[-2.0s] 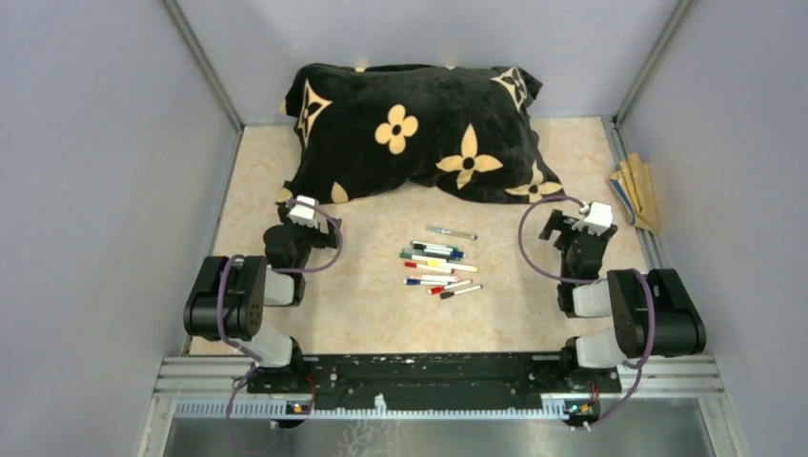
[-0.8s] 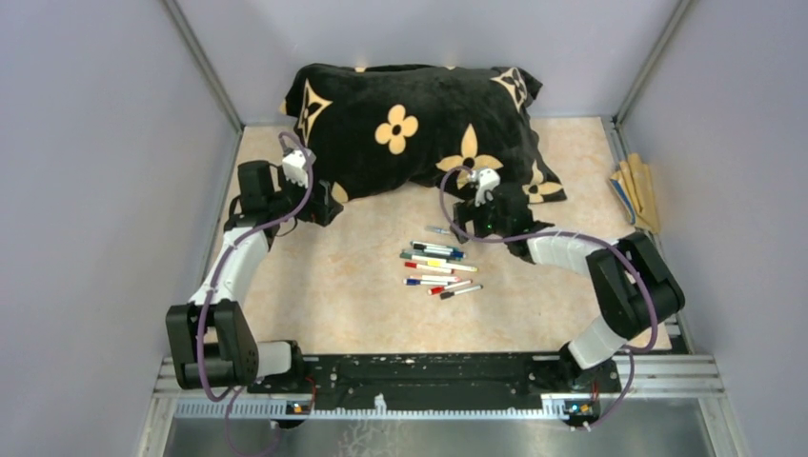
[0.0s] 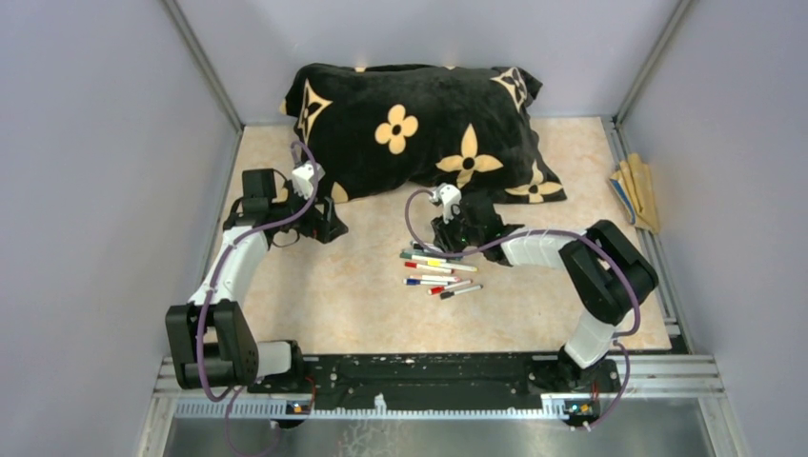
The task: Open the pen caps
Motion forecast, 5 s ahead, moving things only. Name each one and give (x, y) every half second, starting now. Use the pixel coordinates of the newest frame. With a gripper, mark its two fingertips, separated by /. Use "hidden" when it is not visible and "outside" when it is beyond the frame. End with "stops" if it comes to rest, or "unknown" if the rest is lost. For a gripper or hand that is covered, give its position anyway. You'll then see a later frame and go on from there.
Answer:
white marker with black tip: (433, 247) (434, 248) (434, 247) (432, 247) (428, 247) (426, 248) (422, 246) (408, 238) (393, 250) (387, 253) (386, 251)
black pen cap: (418, 246) (418, 245) (418, 241) (417, 238) (413, 237) (412, 238) (407, 236) (392, 228) (377, 242) (370, 247) (368, 247)
white marker with red cap: (429, 268) (429, 269) (428, 272) (427, 276) (427, 276) (427, 278) stops
robot's left gripper: (322, 215)/(346, 228) (323, 217)/(347, 231) (325, 214)/(348, 230) (327, 214)/(349, 230) (327, 215)/(349, 230) (327, 215)/(349, 231) (331, 215)/(351, 234) (345, 215)/(356, 246) (369, 224)/(367, 258) (372, 237)/(368, 253) (368, 242)/(368, 244)
robot's right gripper: (433, 243)/(441, 236) (431, 246)/(435, 242) (429, 246)/(434, 241) (426, 243)/(428, 241) (425, 243)/(426, 242) (423, 248)/(426, 245) (421, 248)/(421, 248) (401, 233)/(401, 233) (384, 249)/(384, 249) (382, 255)/(382, 255) (376, 253)/(380, 247)

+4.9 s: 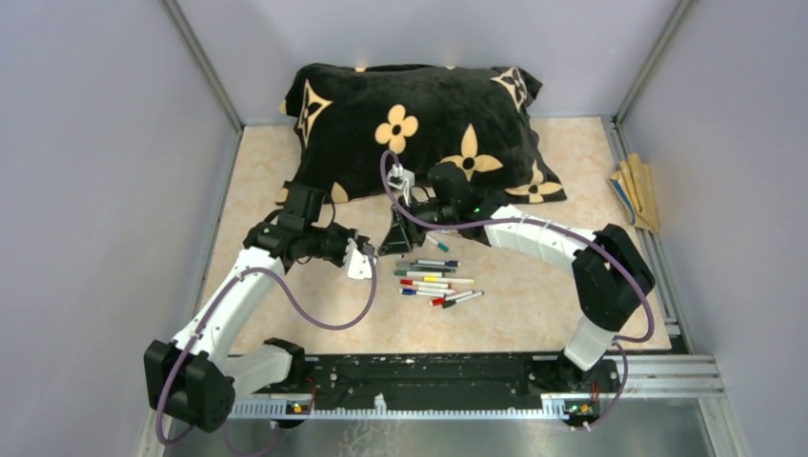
white marker with black tip: (386, 251) (385, 249) (421, 257) (479, 249) (500, 251) stops
white marker with teal tip: (429, 237) (429, 237) (429, 237) (429, 237) (429, 237) (429, 237) (429, 237) (429, 237) (429, 237) (426, 240) (402, 194)
teal pen cap: (443, 247) (443, 247) hidden (443, 247) (443, 247) (443, 247) (443, 247) (443, 247) (443, 247) (437, 251) (409, 214)
robot's left gripper: (368, 243)/(368, 245) (368, 240)/(367, 244) (358, 237)/(357, 240) (357, 242)/(357, 245) (360, 251)/(361, 256) (360, 245)/(367, 267) (362, 221)/(372, 251) (333, 199)/(349, 223) (328, 206)/(344, 230) (329, 206)/(345, 230) (336, 201)/(352, 222)
robot's right gripper: (378, 253)/(381, 249) (372, 251)/(372, 250) (399, 259)/(399, 259) (463, 233)/(464, 233) (502, 249)/(502, 249) (495, 244)/(500, 245) (489, 242)/(501, 243) (431, 225)/(440, 221) (423, 237)/(429, 233) (421, 238)/(422, 238) (402, 196)/(402, 196)

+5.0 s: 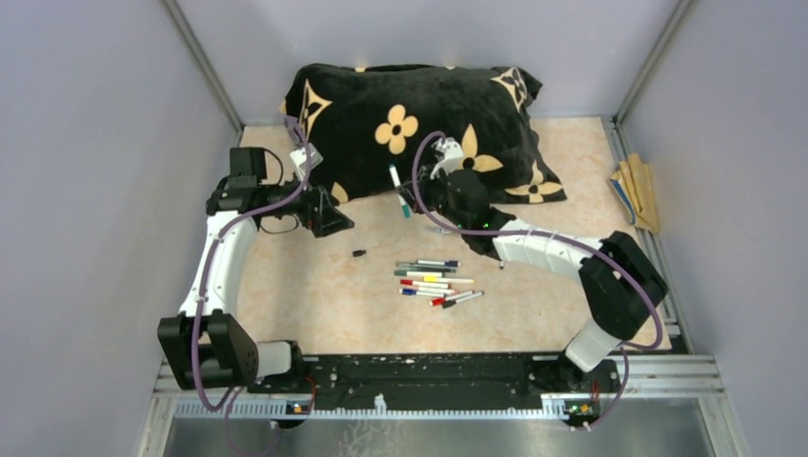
white marker with teal tip: (400, 191) (366, 198) (354, 198) (351, 199) (351, 207) (359, 229) (365, 234) (367, 236) (367, 240) (369, 245) (369, 252)
teal pen cap: (407, 211) (368, 221) (355, 221) (354, 223) hidden hidden hidden hidden hidden hidden hidden
robot's left gripper: (339, 202)/(354, 223) (352, 211)/(359, 227) (358, 219)/(359, 226) (359, 225)/(359, 225) (351, 221)/(351, 222) (353, 234)/(353, 235) (352, 234)/(352, 234) (347, 236)/(347, 236) (354, 233)/(351, 248) (353, 239)/(352, 245) (350, 244)/(347, 253)
robot's right gripper: (398, 188)/(398, 188) (363, 192)/(363, 192) (353, 195)/(353, 195) (349, 196)/(350, 196) (382, 178)/(395, 178) (365, 216)/(377, 213) (362, 242)/(372, 239) (365, 248)/(366, 248) (363, 249)/(364, 249) (366, 256)/(367, 255) (369, 261)/(370, 261)

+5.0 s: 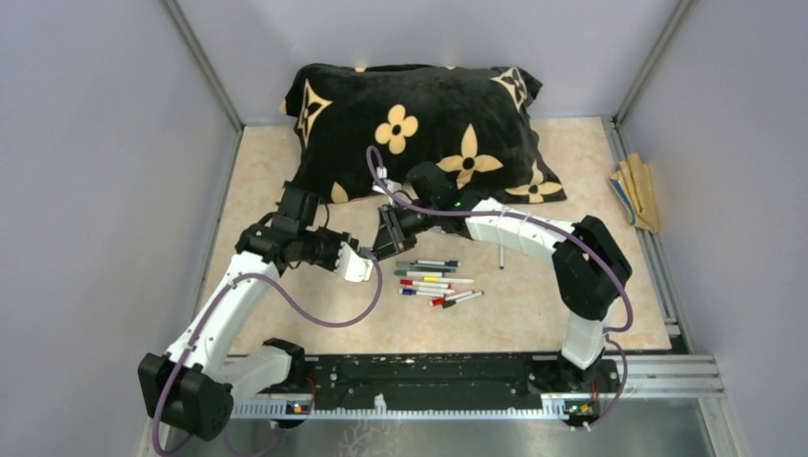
white marker with teal tip: (369, 252) (370, 254) (375, 259) (375, 258) (393, 260) (425, 261) hidden hidden (513, 251) stops
robot's left gripper: (350, 244)/(347, 252) (350, 245)/(349, 250) (350, 248)/(349, 253) (349, 247)/(348, 252) (358, 242)/(357, 246) (327, 232)/(326, 237) (348, 265)/(348, 269) (349, 264)/(351, 278) (348, 248)/(352, 273) (337, 210)/(350, 239) (312, 206)/(330, 231)
robot's right gripper: (369, 261)/(370, 261) (367, 262)/(371, 261) (360, 255)/(365, 254) (362, 263)/(363, 263) (376, 259)/(377, 259) (421, 262)/(422, 262) (502, 242)/(503, 242) (515, 250)/(516, 250) (510, 247)/(518, 249) (487, 234)/(506, 233) (445, 269)/(456, 263)

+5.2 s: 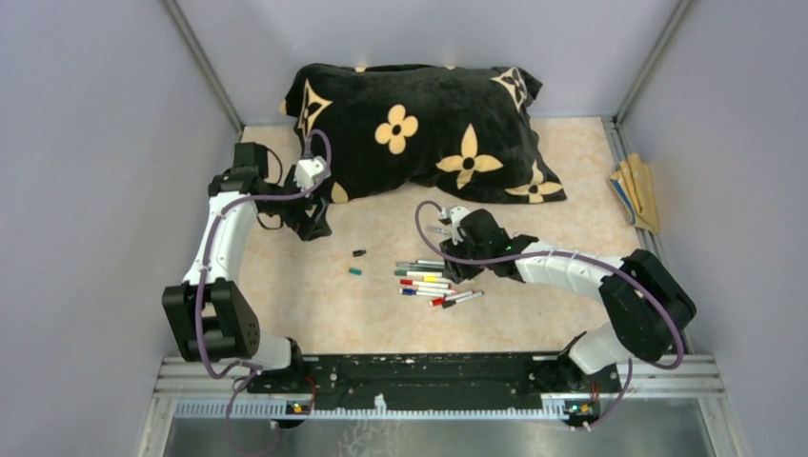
white and yellow marker: (448, 280) (447, 282) (445, 281) (445, 272) (421, 281) (398, 291) (381, 298) stops
grey marker with dark blue cap: (428, 263) (428, 261) (427, 254) (428, 242) stops
dark grey-green pen: (427, 268) (427, 267) (427, 260) (428, 251) (428, 251) (428, 251) (428, 251) (428, 251) hidden (428, 251) hidden
robot's left gripper: (313, 208)/(331, 232) (313, 211)/(330, 236) (315, 213)/(332, 238) (324, 219)/(336, 248) (358, 229)/(355, 270) (372, 245)/(361, 273) (368, 257)/(367, 259) (362, 264)/(355, 288) (298, 231)/(307, 250) (279, 230)/(290, 244) (279, 227)/(291, 243)
robot's right gripper: (445, 275)/(454, 269) (450, 286)/(458, 281) (447, 288)/(451, 286) (448, 277)/(448, 277) (405, 265)/(405, 265) (389, 275)/(389, 275) (382, 270)/(382, 270) (407, 275)/(421, 271) (377, 297)/(394, 292) (367, 308)/(386, 303) (366, 303)/(389, 299)

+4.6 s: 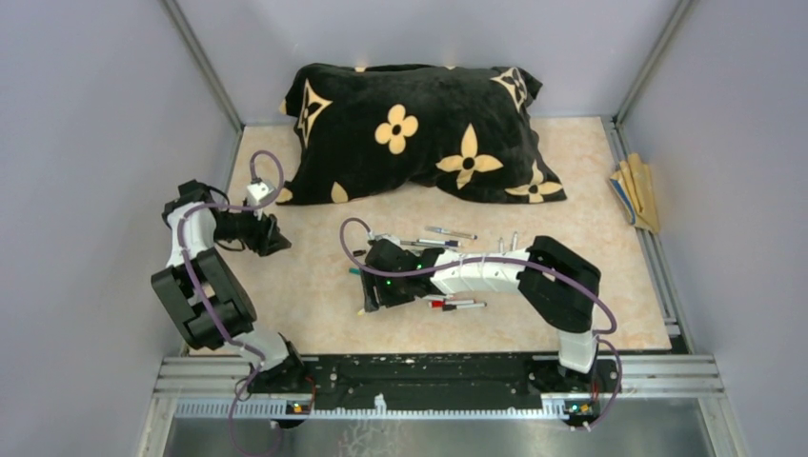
white and yellow marker: (377, 298) (377, 295) (377, 296) (378, 297) (379, 294) (379, 291) (380, 290) (378, 290) (377, 285) (397, 289) (447, 273)
robot's left gripper: (280, 230)/(291, 244) (279, 226)/(291, 242) (281, 225)/(292, 242) (280, 221)/(291, 237) (285, 225)/(297, 247) (335, 256)/(333, 290) (365, 258)/(355, 281) (362, 275)/(360, 279) (361, 270)/(359, 274) (363, 260)/(361, 264) (341, 248)/(340, 253)
robot's right gripper: (366, 309)/(386, 304) (362, 298)/(385, 295) (371, 289)/(383, 286) (374, 296)/(379, 293) (386, 298)/(386, 298) (388, 276)/(388, 276) (373, 289)/(373, 289) (370, 286)/(370, 286) (367, 287)/(371, 286) (380, 283)/(381, 283) (438, 272)/(439, 272)

